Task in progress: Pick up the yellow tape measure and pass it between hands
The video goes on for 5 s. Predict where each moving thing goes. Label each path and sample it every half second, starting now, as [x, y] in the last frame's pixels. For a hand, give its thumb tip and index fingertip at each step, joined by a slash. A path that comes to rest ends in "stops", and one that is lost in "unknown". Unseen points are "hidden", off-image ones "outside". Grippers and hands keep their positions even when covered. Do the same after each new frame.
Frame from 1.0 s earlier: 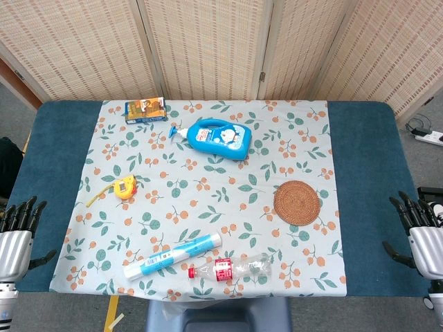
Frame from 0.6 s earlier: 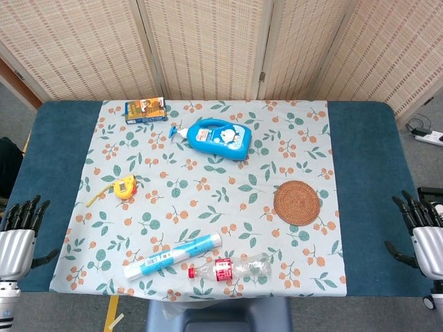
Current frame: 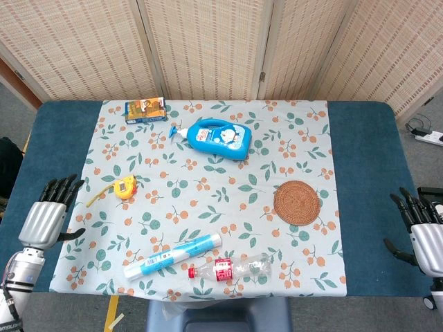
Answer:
yellow tape measure: [125, 187] [125, 187] [125, 187] [126, 186] [126, 187] [127, 188] [127, 189] [127, 189] [127, 189] [132, 185] [163, 187]
left robot hand: [84, 230]/[84, 181] [118, 208]/[124, 163] [129, 200]/[136, 167] [133, 186]/[135, 171] [136, 185]/[137, 177] [136, 185]/[136, 167] [125, 203]/[132, 172] [125, 201]/[131, 175] [125, 200]/[129, 177] [131, 196]/[134, 174] [161, 199]/[167, 175]
right robot hand: [385, 239]/[390, 194] [386, 241]/[393, 196] [386, 242]/[393, 197] [386, 243]/[393, 199] [385, 243]/[391, 199] [386, 243]/[392, 199] [383, 244]/[389, 200] [384, 244]/[390, 201] [385, 245]/[391, 201] [378, 241]/[381, 199] [317, 223]/[311, 201]

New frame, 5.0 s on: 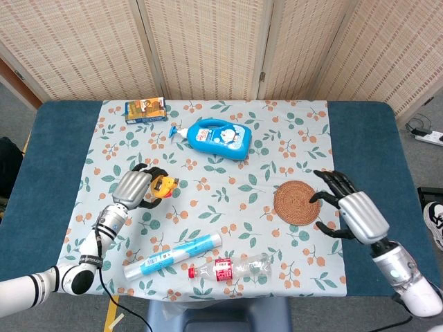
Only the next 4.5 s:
yellow tape measure: [163, 187] [192, 190] [207, 195] [216, 196] [221, 196] [220, 196] [219, 196] [216, 195] [204, 193] [180, 188]
left robot hand: [161, 199]/[167, 175] [188, 202]/[198, 178] [202, 207]/[213, 183] [210, 207]/[221, 183] [214, 207]/[226, 183] [214, 207]/[226, 183] [213, 207]/[224, 183] [211, 206]/[221, 183] [199, 204]/[209, 181] [176, 199]/[184, 176]
right robot hand: [317, 223]/[311, 201] [276, 212]/[270, 195] [258, 204]/[252, 188] [245, 202]/[239, 187] [239, 202]/[233, 187] [240, 203]/[236, 190] [241, 203]/[240, 195] [240, 200]/[241, 195] [248, 200]/[249, 196] [270, 206]/[271, 202]

